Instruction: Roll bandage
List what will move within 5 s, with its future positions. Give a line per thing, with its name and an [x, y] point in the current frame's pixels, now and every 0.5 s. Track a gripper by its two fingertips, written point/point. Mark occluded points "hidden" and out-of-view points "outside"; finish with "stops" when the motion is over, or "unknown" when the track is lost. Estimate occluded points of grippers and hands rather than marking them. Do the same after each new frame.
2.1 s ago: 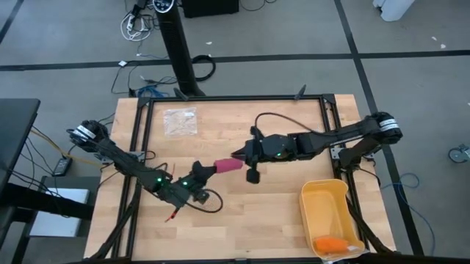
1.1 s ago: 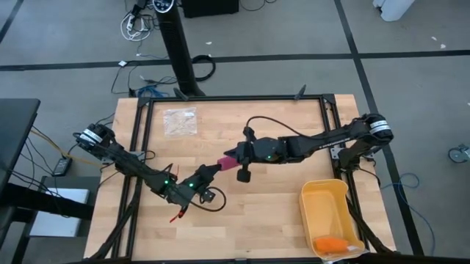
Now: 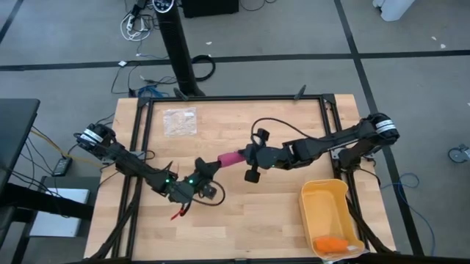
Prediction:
pink bandage roll: [231, 158] [238, 155] [242, 161] stops
clear plastic zip bag: [180, 121] [180, 121] [180, 121] [180, 121] [180, 121] [180, 121] [180, 121] [190, 133] [196, 137] [201, 140] [202, 140]
robot's left gripper: [222, 161]/[222, 161] [230, 159]/[230, 159] [234, 163]/[235, 164] [227, 154]/[228, 159] [221, 151]/[221, 151] [207, 143]/[207, 144] [177, 125]/[179, 128] [186, 137]/[186, 138] [205, 141]/[205, 142] [190, 141]/[190, 141] [183, 138]/[186, 139]
robot's right gripper: [239, 152]/[239, 152] [251, 148]/[251, 148] [251, 148]/[251, 148] [252, 148]/[252, 148] [254, 154]/[254, 154] [248, 164]/[248, 164] [246, 162]/[246, 162] [246, 162]/[246, 162] [245, 158]/[245, 156] [233, 156]/[235, 152] [228, 158]/[229, 154]

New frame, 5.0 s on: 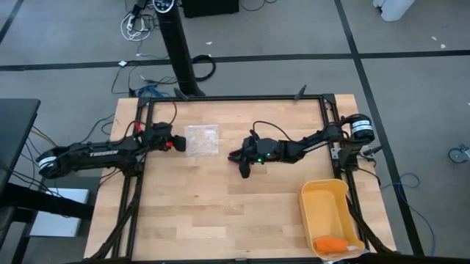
clear plastic zip bag: [202, 140] [204, 140] [206, 140] [211, 137] [220, 130] [221, 140] [223, 150] [225, 156] [227, 158] stops
robot's left gripper: [183, 138]/[186, 139] [186, 136]/[191, 137] [191, 134]/[195, 134] [197, 131]/[197, 131] [207, 130]/[207, 130] [207, 139]/[207, 139] [206, 150]/[206, 150] [207, 152]/[207, 152] [209, 144]/[210, 146] [211, 144]/[211, 151] [215, 146]/[215, 150]
robot's right gripper: [228, 158]/[229, 154] [228, 158]/[229, 155] [228, 158]/[229, 155] [228, 157]/[229, 154] [234, 151]/[236, 146] [253, 140]/[254, 134] [244, 144]/[244, 138] [237, 147]/[237, 142] [238, 147]/[238, 147] [242, 151]/[242, 151] [242, 152]/[242, 152]

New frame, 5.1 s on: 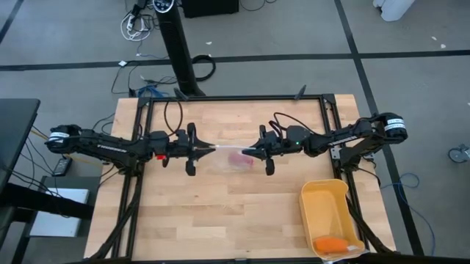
robot's right gripper: [242, 152]/[242, 152] [247, 148]/[247, 143] [238, 153]/[238, 146] [223, 154]/[223, 147] [222, 151]/[221, 149] [231, 148]/[231, 148] [247, 151]/[247, 151] [249, 154]/[249, 149] [233, 152]/[233, 152] [232, 150]/[232, 150] [234, 148]/[234, 148]

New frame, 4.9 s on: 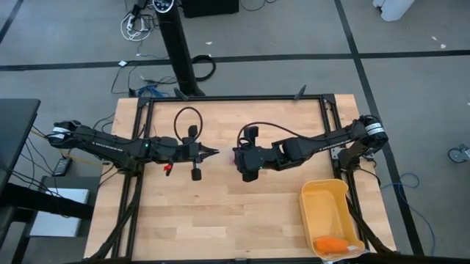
robot's left gripper: [219, 152]/[219, 152] [219, 150]/[219, 150] [220, 152]/[220, 152] [221, 152]/[221, 152] [223, 157]/[223, 157] [225, 158]/[225, 158] [224, 157]/[224, 157] [227, 157]/[227, 157] [222, 158]/[222, 158] [217, 161]/[217, 161] [216, 160]/[216, 160]
robot's right gripper: [234, 148]/[234, 148] [233, 150]/[233, 150] [228, 149]/[228, 144] [229, 158]/[229, 158] [227, 156]/[227, 155] [228, 161]/[228, 161] [227, 164]/[228, 158] [224, 161]/[224, 160] [224, 160]/[225, 158] [221, 160]/[221, 158] [220, 164]/[219, 157]

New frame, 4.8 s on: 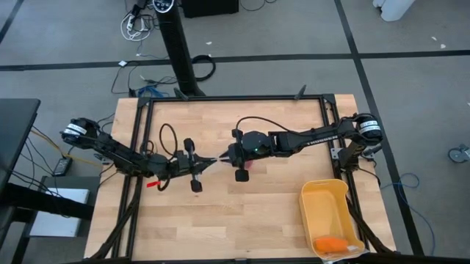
robot's left gripper: [217, 160]/[217, 160] [217, 161]/[217, 161] [217, 161]/[217, 161] [218, 163]/[218, 163] [217, 162]/[217, 162] [215, 157]/[215, 157] [212, 154]/[212, 154] [208, 161]/[208, 161] [206, 163]/[206, 163] [209, 164]/[209, 164] [216, 164]/[216, 164]
robot's right gripper: [220, 161]/[220, 158] [218, 162]/[218, 158] [216, 164]/[215, 163] [217, 164]/[216, 156] [218, 166]/[217, 155] [221, 168]/[219, 155] [231, 162]/[230, 147] [243, 167]/[243, 154] [242, 163]/[242, 160] [238, 160]/[238, 160] [221, 162]/[221, 162]

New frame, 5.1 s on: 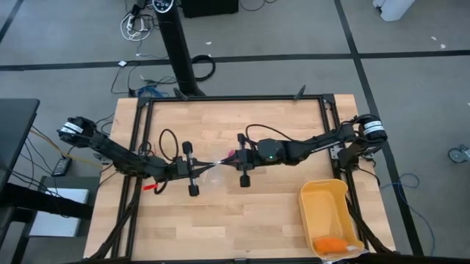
pink bandage roll: [240, 160] [240, 160] [240, 160] [241, 160] [243, 160] [245, 160] [231, 144] [228, 149] [225, 153] stops
clear plastic zip bag: [216, 168] [220, 162] [217, 150] [216, 142] [216, 143] [216, 143] [218, 147] [218, 150] [219, 153] [220, 151] [222, 150]
robot's left gripper: [216, 164]/[216, 164] [214, 158]/[214, 158] [209, 149]/[209, 150] [204, 145]/[204, 145] [204, 146]/[204, 146] [204, 146]/[204, 146] [205, 149]/[205, 149] [208, 148]/[208, 148] stops
robot's right gripper: [220, 163]/[220, 163] [226, 163]/[226, 161] [238, 164]/[239, 154] [240, 168]/[243, 155] [240, 167]/[244, 155] [247, 162]/[247, 160] [236, 147]/[237, 144] [235, 145]/[235, 142] [233, 153]/[232, 150] stops

